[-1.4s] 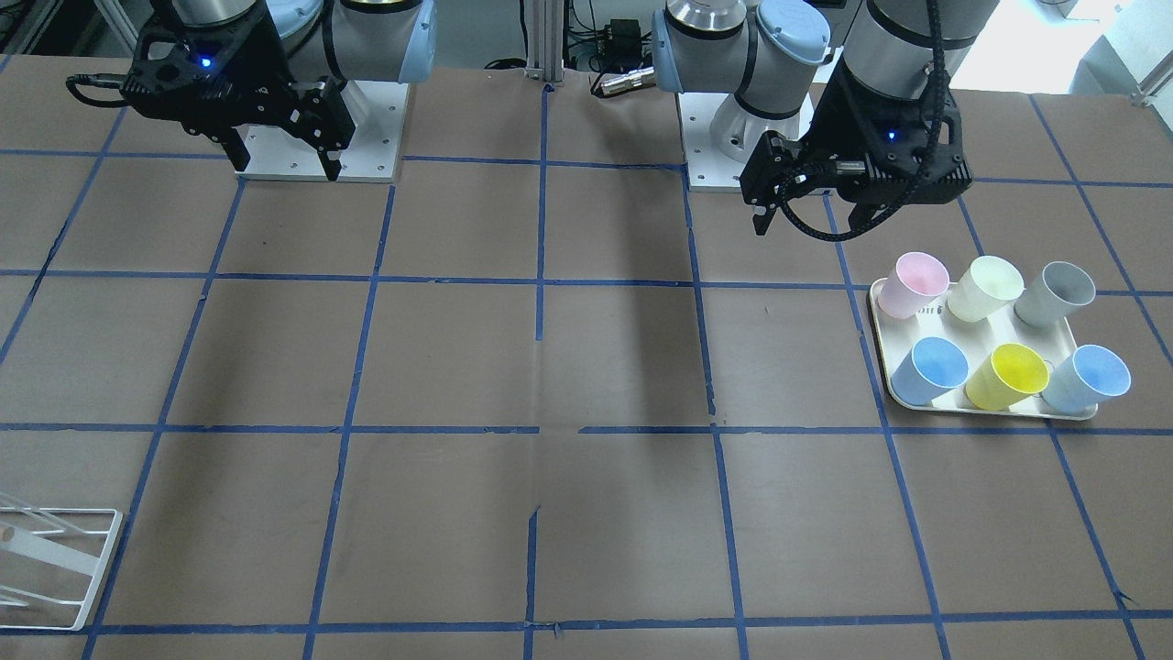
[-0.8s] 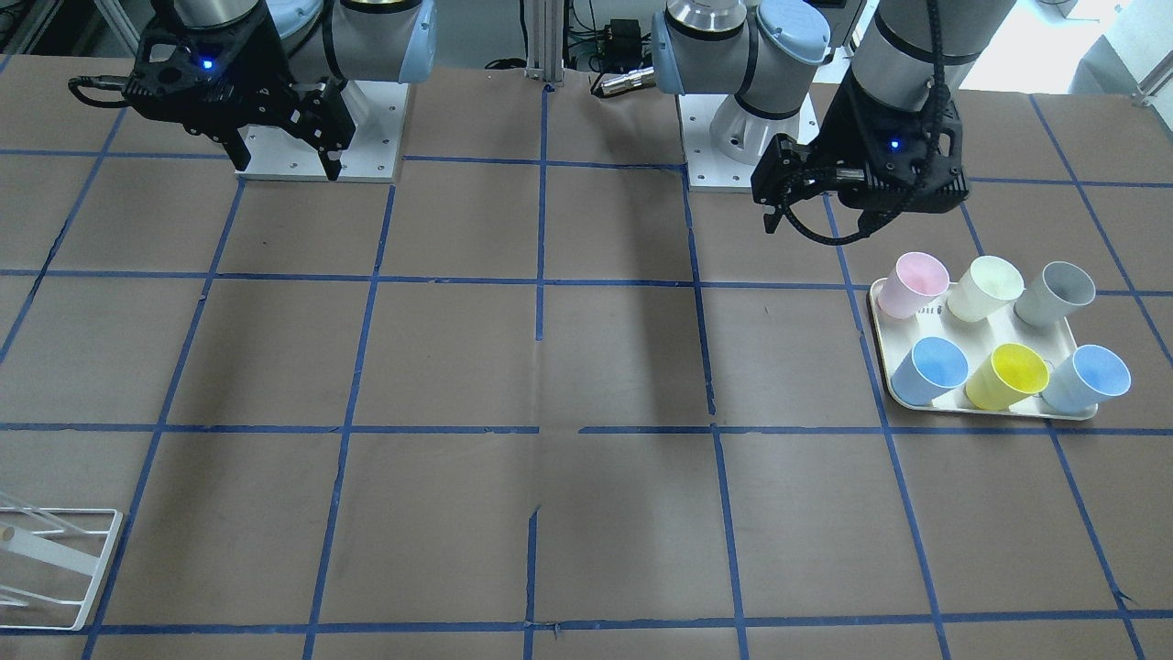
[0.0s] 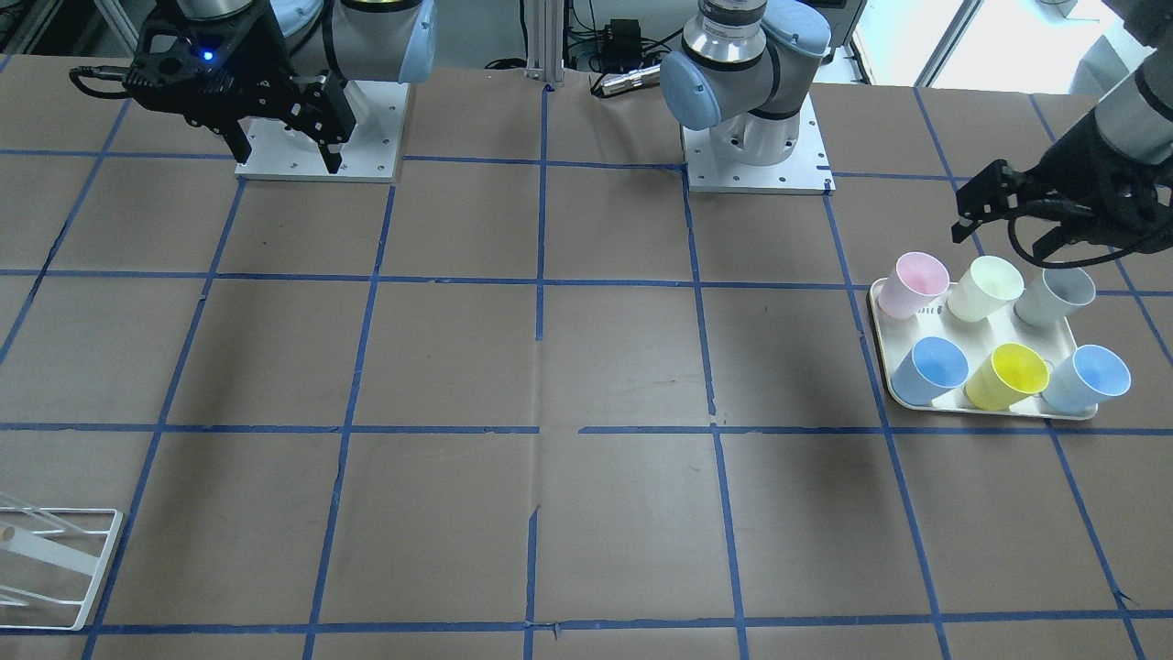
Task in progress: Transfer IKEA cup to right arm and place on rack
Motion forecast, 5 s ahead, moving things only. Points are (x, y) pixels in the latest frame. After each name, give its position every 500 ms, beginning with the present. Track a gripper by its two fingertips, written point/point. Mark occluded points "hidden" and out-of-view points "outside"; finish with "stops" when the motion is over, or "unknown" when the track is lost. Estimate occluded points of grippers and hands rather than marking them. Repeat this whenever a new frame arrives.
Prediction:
white plastic cup: (984, 288) (984, 288) (984, 288) (984, 288) (984, 288) (984, 288) (984, 288) (985, 286) (988, 279) (994, 261) (929, 234)
robot's left gripper: (1029, 254)/(954, 239) (1092, 290)/(1020, 271) (1087, 305)/(1021, 281) (1070, 313)/(1009, 286) (1059, 312)/(1003, 282) (1051, 315)/(997, 284) (1035, 314)/(990, 288) (1015, 303)/(1000, 295) (1009, 292)/(1008, 291) (1025, 274)/(1024, 273) (993, 250)/(991, 248)
robot's right gripper: (334, 167)/(253, 157) (386, 153)/(310, 156) (482, 114)/(421, 145) (536, 74)/(496, 126) (540, 67)/(525, 130) (520, 71)/(527, 136) stops

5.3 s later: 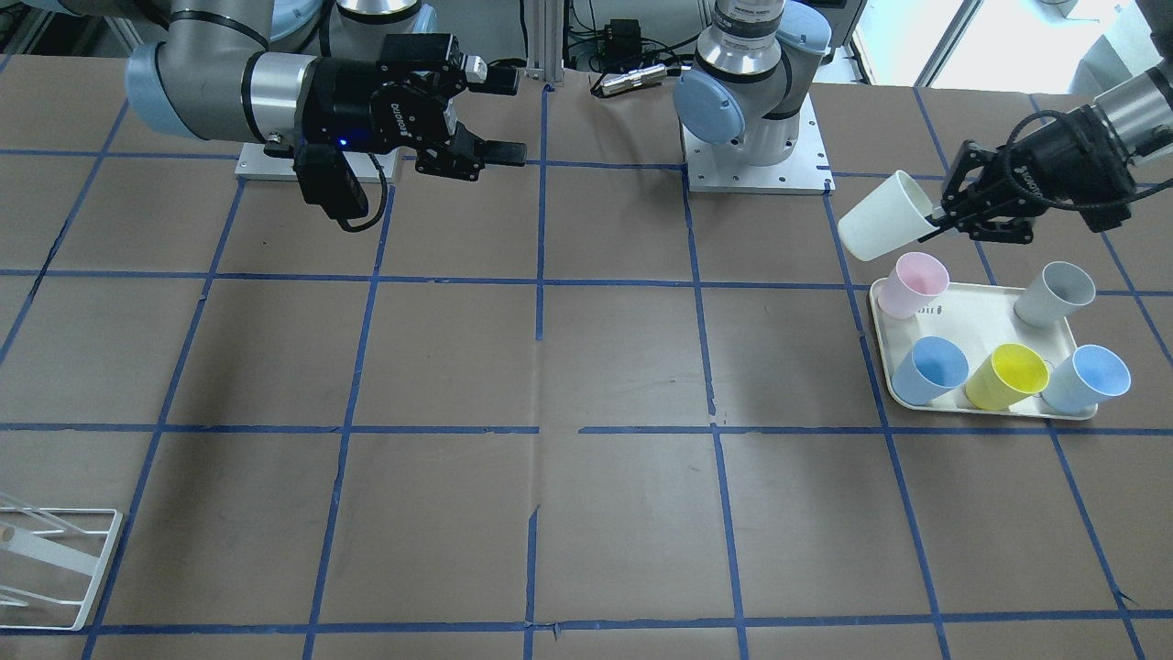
white plastic cup: (887, 216) (771, 180) (671, 157) (612, 155) (582, 133) (572, 118) (568, 106) (568, 106) (568, 106) (537, 120) (502, 137)
robot's left gripper: (917, 236)/(916, 235) (784, 199)/(784, 197) (682, 189)/(682, 187) (618, 184)/(618, 182) (591, 163)/(591, 161) (579, 143)/(579, 141) (578, 139)/(578, 136) (577, 137)/(577, 135) (577, 138)/(578, 136) (577, 139)/(577, 136) (586, 163)/(589, 107)
robot's right gripper: (517, 85)/(525, 149) (519, 97)/(524, 162) (518, 98)/(523, 162) (518, 105)/(524, 167) (518, 121)/(524, 179) (522, 116)/(527, 173) (525, 100)/(529, 156) (527, 82)/(530, 141) (536, 92)/(537, 135) (538, 93)/(539, 131) (529, 98)/(531, 136)

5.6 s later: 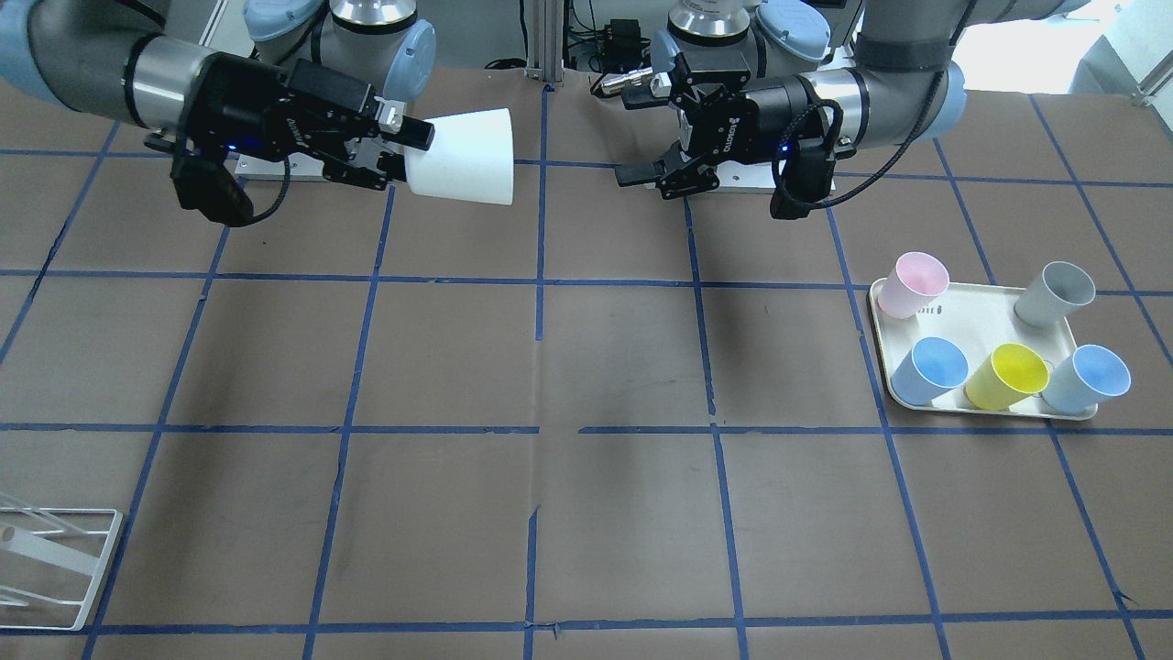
white plastic cup: (460, 156) (353, 199) (247, 242) (151, 286) (99, 333) (47, 379) (2, 423) (4, 447) (8, 465) (13, 482) (20, 484)
robot's left gripper: (614, 174)/(620, 103) (646, 223)/(651, 169) (665, 283)/(660, 246) (683, 335)/(659, 319) (714, 345)/(656, 335) (804, 284)/(723, 279) (852, 217)/(762, 216) (850, 225)/(760, 224) (844, 238)/(755, 234) (849, 249)/(759, 244) (848, 251)/(759, 247)
robot's right gripper: (438, 137)/(443, 171) (344, 162)/(328, 189) (246, 205)/(200, 228) (160, 263)/(96, 282) (75, 324)/(4, 335) (12, 359)/outside outside outside outside (5, 456)/outside (14, 461)/outside

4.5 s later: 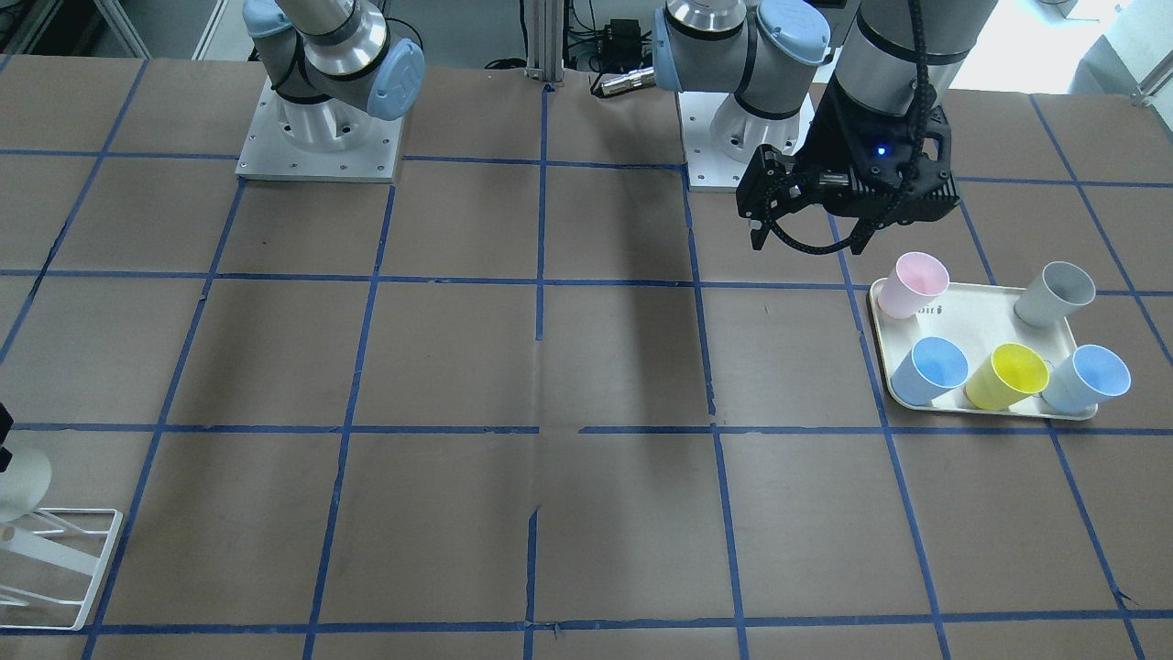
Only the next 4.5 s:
robot's right gripper: (4, 456)/outside (14, 461)/outside (21, 462)/outside (32, 455)/outside (37, 409)/outside (149, 266)/(62, 262) (288, 195)/(202, 189) (333, 177)/(249, 169) stops

